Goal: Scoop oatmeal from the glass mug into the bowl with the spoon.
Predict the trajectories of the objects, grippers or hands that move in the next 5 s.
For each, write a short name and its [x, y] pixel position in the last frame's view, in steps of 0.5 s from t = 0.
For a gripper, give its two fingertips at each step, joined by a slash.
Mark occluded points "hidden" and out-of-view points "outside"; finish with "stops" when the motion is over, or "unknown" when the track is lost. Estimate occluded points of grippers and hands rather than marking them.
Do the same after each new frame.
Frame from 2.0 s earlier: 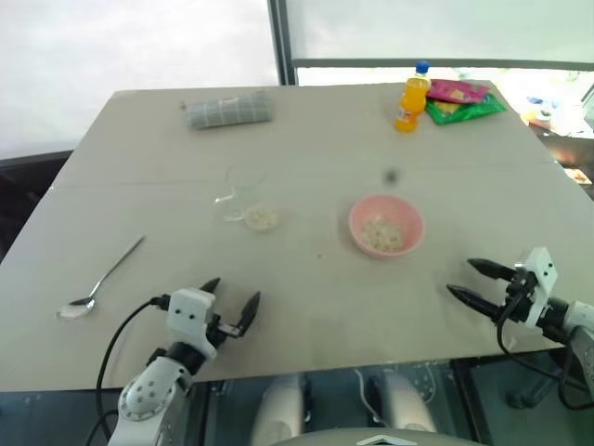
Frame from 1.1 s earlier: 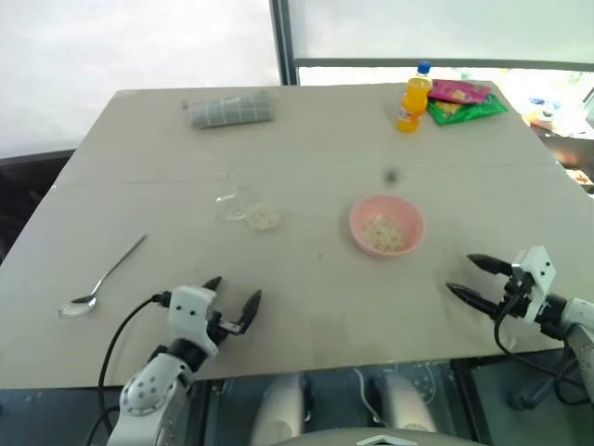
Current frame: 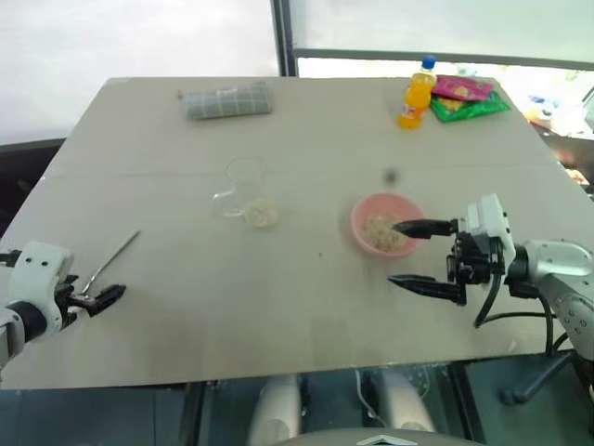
metal spoon: [95, 277] [84, 290] [81, 270] [113, 143] [211, 64] [252, 67] [293, 70] [325, 78] [419, 87] [427, 94] [433, 94]
glass mug: [249, 195] [239, 201] [236, 203] [247, 195] [242, 194] stops
left gripper: [79, 276]/[126, 286] [81, 284]/[104, 289] [84, 264]/[91, 266] [111, 143]/[119, 145] [208, 63]/[215, 70] [247, 63]/[254, 73] [285, 63]/[294, 77] [279, 11]/[303, 48] [155, 129]/[194, 137] [178, 201]/[209, 203] [186, 194]/[213, 197]
right gripper: [392, 227]/[387, 278] [397, 224]/[389, 273] [403, 212]/[389, 256] [399, 143]/[380, 172] [354, 30]/[349, 34] [347, 23]/[342, 28] [339, 16]/[336, 21] [346, 17]/[343, 22] [448, 39]/[445, 46] [457, 48]/[454, 55] [464, 49]/[461, 56]

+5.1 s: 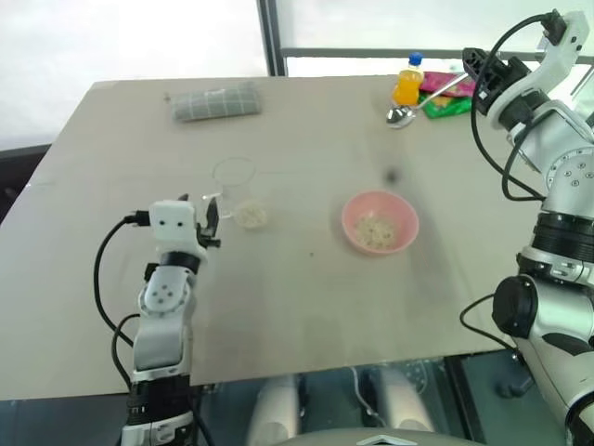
metal spoon: [434, 94] [436, 95] [385, 95] [332, 115] [331, 159] [334, 166] [339, 170] [346, 162] [361, 154] [368, 155] [375, 155]
glass mug: [238, 194] [240, 199] [266, 189] [301, 178] [322, 181] [327, 181] [328, 181] [330, 181] [333, 181] stops
left gripper: [187, 193]/[214, 196] [201, 188]/[216, 191] [240, 169]/[246, 171] [285, 150]/[290, 154] [310, 149]/[314, 153] [314, 150]/[318, 153] [315, 150]/[319, 153] [315, 150]/[320, 153] [317, 150]/[321, 154] stops
right gripper: [465, 49]/[462, 56] [467, 49]/[464, 55] [406, 42]/[403, 47] [339, 60]/[336, 64] [328, 116]/[324, 121] [329, 125]/[326, 130] [335, 137]/[332, 141] [348, 123]/[345, 128] [367, 115]/[364, 120] [382, 115]/[379, 119] [397, 114]/[394, 119]

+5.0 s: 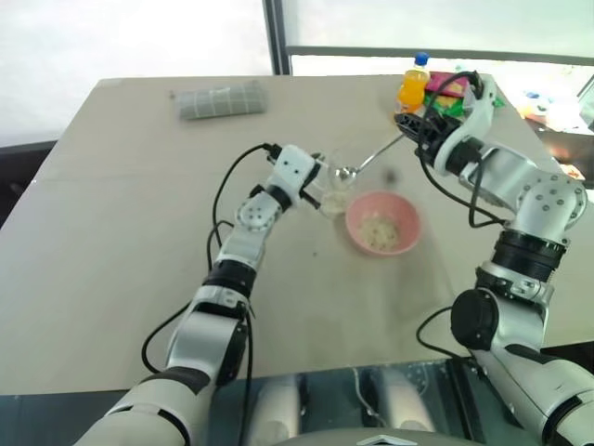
metal spoon: [375, 155] [384, 151] [402, 159] [417, 172] [417, 187] [399, 181] [368, 161] [337, 140] [332, 156] [329, 170] [326, 182]
glass mug: [337, 182] [337, 184] [329, 184] [321, 183] [318, 183] stops
left gripper: [319, 153]/[324, 157] [316, 157]/[321, 160] [307, 158]/[312, 161] [298, 160]/[304, 163] [294, 159]/[300, 163] [291, 160]/[297, 163] [289, 161]/[295, 164] [288, 163]/[293, 165] [283, 169]/[293, 175] [278, 177]/[293, 187] [265, 190]/[286, 203]
right gripper: [397, 114]/[394, 119] [417, 120]/[414, 125] [437, 126]/[434, 131] [450, 135]/[447, 141] [428, 146]/[424, 151] [390, 144]/[387, 150] [366, 119]/[363, 124] [342, 93]/[339, 98] [361, 98]/[353, 101] [392, 101]/[376, 104] [436, 126]/[414, 132]

